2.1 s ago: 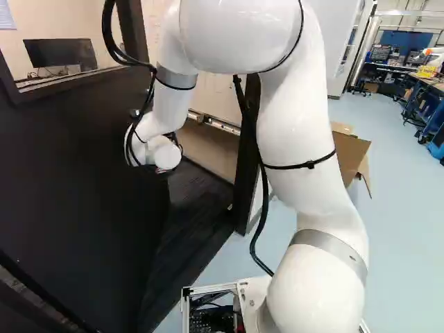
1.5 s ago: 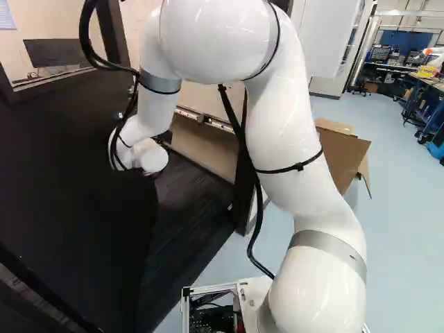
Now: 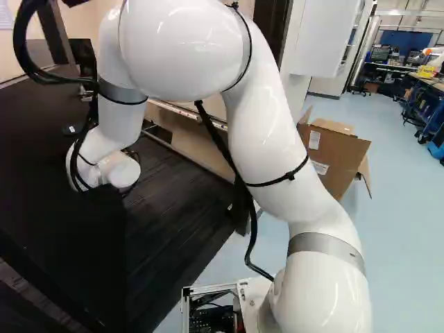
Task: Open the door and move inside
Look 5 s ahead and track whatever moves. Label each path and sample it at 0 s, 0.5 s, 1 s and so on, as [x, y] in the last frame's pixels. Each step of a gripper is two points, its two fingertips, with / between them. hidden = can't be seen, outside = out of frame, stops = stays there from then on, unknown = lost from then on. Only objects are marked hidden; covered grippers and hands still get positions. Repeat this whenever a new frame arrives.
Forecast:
dark door with window and lever handle: [59, 173] [50, 179] [40, 201] [35, 228] [32, 242] stops
robot's right gripper: [75, 150]/[112, 140] [55, 163]/[93, 144] [40, 171]/[81, 149] [58, 168]/[96, 147] [80, 161]/[116, 143] [102, 155]/[135, 140] [110, 153]/[143, 139] [124, 149]/[155, 137] [148, 143]/[178, 134] [179, 141]/[208, 134] [206, 143]/[235, 139]

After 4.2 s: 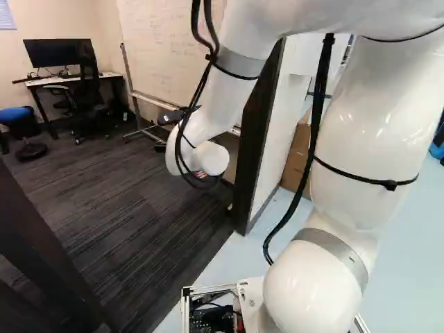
dark door with window and lever handle: [32, 243] [32, 243] [32, 243] [32, 243] [32, 243] [32, 241] [36, 234] [44, 217] [54, 193] [71, 166] [95, 150]
robot's right gripper: [160, 141]/[189, 133] [192, 141]/[220, 136] [213, 145]/[242, 142] [225, 149]/[255, 147] [230, 151]/[260, 149] stops

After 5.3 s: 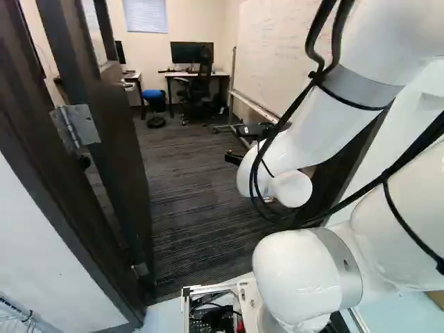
dark door with window and lever handle: [111, 144] [134, 139] [129, 143] [125, 147] [114, 153] [99, 160] [91, 164] [86, 167] [82, 169] [78, 170] [75, 170]

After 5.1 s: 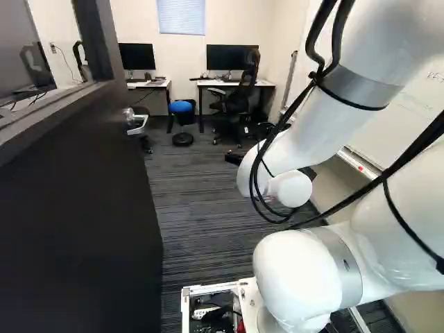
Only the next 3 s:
dark door with window and lever handle: [75, 170] [72, 172] [68, 174] [59, 188] [48, 219] [43, 237] [40, 246]

